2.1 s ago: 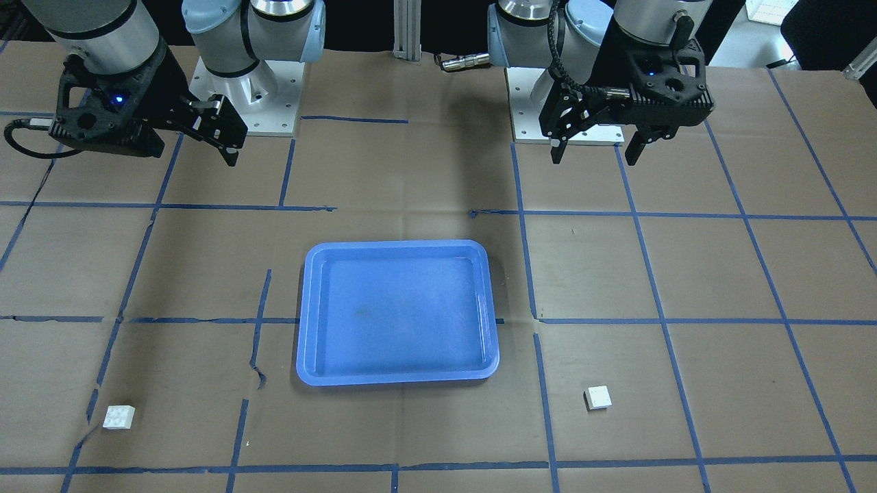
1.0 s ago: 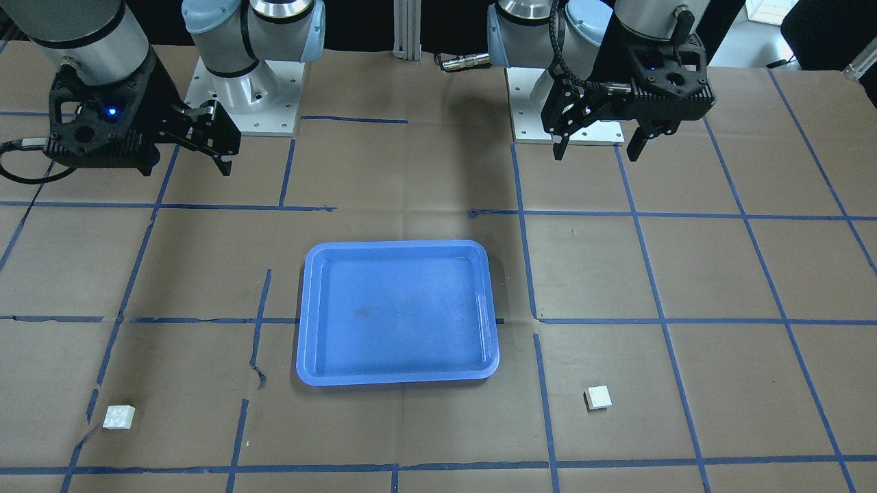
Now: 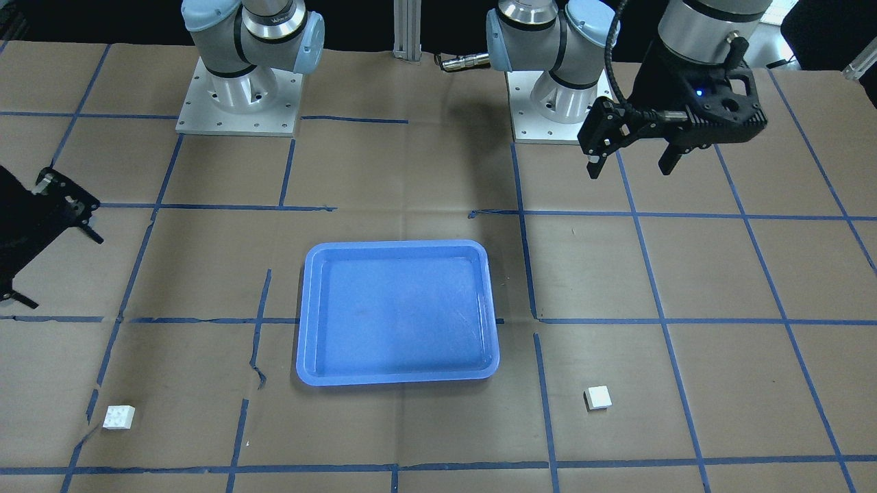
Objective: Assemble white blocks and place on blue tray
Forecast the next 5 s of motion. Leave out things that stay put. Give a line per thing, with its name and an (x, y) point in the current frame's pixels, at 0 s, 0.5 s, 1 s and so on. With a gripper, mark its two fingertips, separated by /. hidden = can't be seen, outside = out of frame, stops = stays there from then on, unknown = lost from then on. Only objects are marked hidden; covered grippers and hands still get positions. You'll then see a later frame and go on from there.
small white block: (119, 416) (119, 416) (119, 416) (119, 416) (119, 416) (119, 416) (119, 416) (108, 412) (94, 406) (80, 400) (105, 359)
small white block: (598, 397) (598, 397) (598, 397) (598, 397) (598, 397) (601, 397) (604, 397) (561, 370) (505, 336) (450, 301) (423, 294)
robot's left gripper: (654, 172)/(589, 174) (670, 245)/(611, 251) (663, 335)/(610, 343) (644, 371)/(596, 379) (629, 392)/(581, 399) (616, 396)/(579, 400) (605, 397)/(587, 398) (571, 378)/(551, 376) (462, 312)/(445, 301) (433, 296)/(425, 279) (422, 317)/(418, 300)
robot's right gripper: (99, 240)/(38, 296) (14, 321)/outside (20, 376)/outside (70, 390)/(46, 457) (111, 391)/(94, 451) (119, 391)/(105, 449) (126, 393)/(115, 440) (121, 409)/(115, 433) (100, 416)/(92, 439) (81, 391)/(71, 416) (99, 321)/(90, 346)

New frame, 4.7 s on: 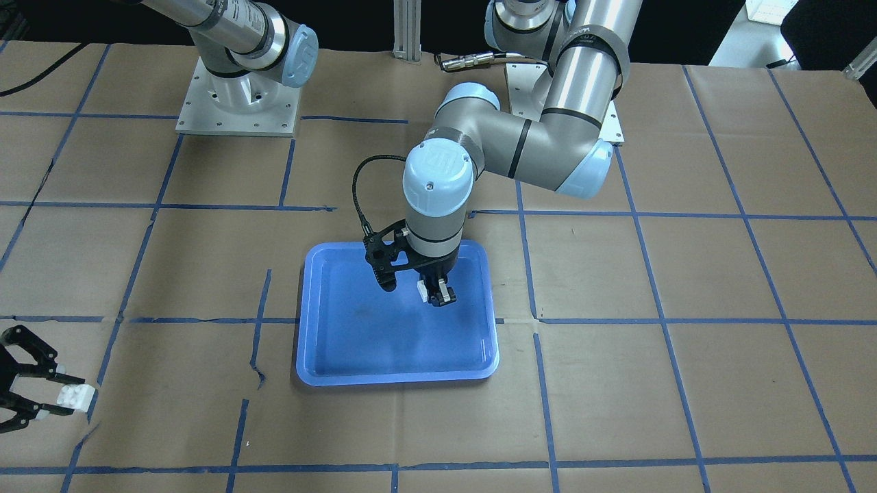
small white block: (75, 398) (121, 338) (166, 278) (179, 277) (189, 281) (233, 290) (309, 303) (360, 309) (374, 305) (381, 302) (386, 300)
small white block: (430, 289) (420, 296) (409, 303) stops
robot's left gripper: (428, 304)/(422, 287) (419, 321)/(416, 303) (408, 315)/(405, 298) (410, 314)/(406, 284) (442, 287)/(432, 246) (531, 208)/(501, 165) (579, 171)/(522, 141) (593, 160)/(527, 152) (596, 163)/(530, 159) (602, 170)/(537, 167) (608, 171)/(542, 168)
robot's right gripper: (83, 370)/(73, 395) (117, 293)/(109, 317) (172, 264)/(166, 285) (188, 268)/(183, 289) (193, 270)/(188, 291) (237, 283)/(232, 304) (323, 297)/(320, 317) (370, 302)/(369, 320) (380, 297)/(380, 314) (384, 292)/(383, 310) (392, 288)/(391, 305)

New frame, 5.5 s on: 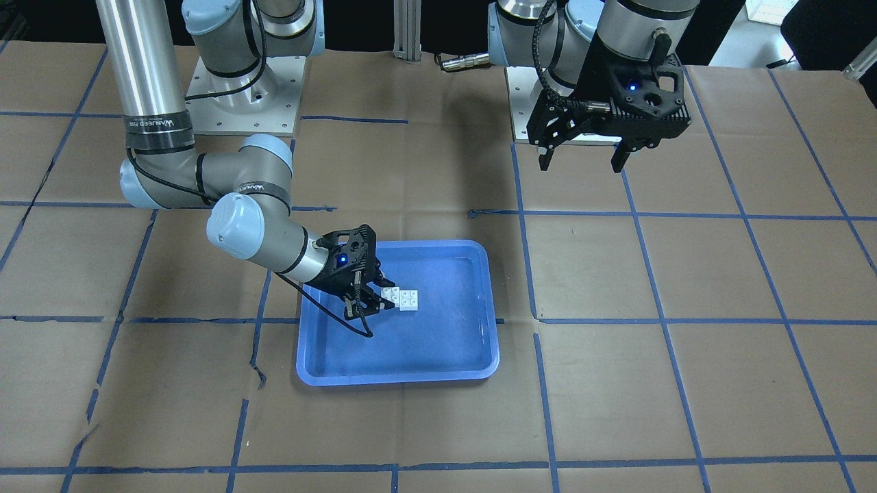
robot's left gripper: (611, 170)/(545, 167) (613, 168)/(547, 166) (618, 166)/(551, 164) (620, 165)/(553, 164) (624, 159)/(557, 158) (625, 157)/(558, 156) stops
robot's right gripper: (393, 288)/(392, 305) (393, 291)/(392, 308) (393, 290)/(392, 307) (393, 290)/(392, 307) (393, 290)/(391, 307) (393, 289)/(391, 308) (393, 289)/(391, 309) (393, 288)/(391, 309) (392, 285)/(388, 315) (378, 274)/(363, 321) (337, 261)/(296, 302)

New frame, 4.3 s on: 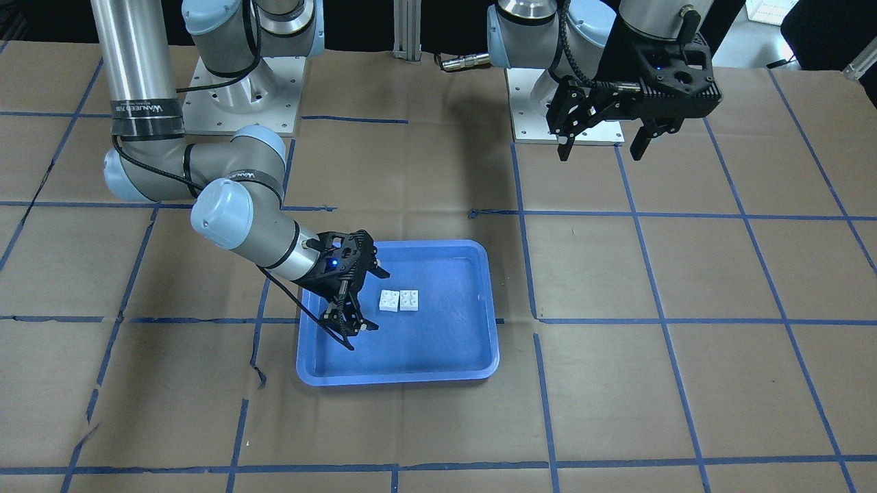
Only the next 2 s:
robot's right gripper: (386, 278)/(375, 325) (353, 263)/(324, 309) (294, 251)/(235, 275) (238, 206)/(168, 205) (226, 173)/(153, 169)

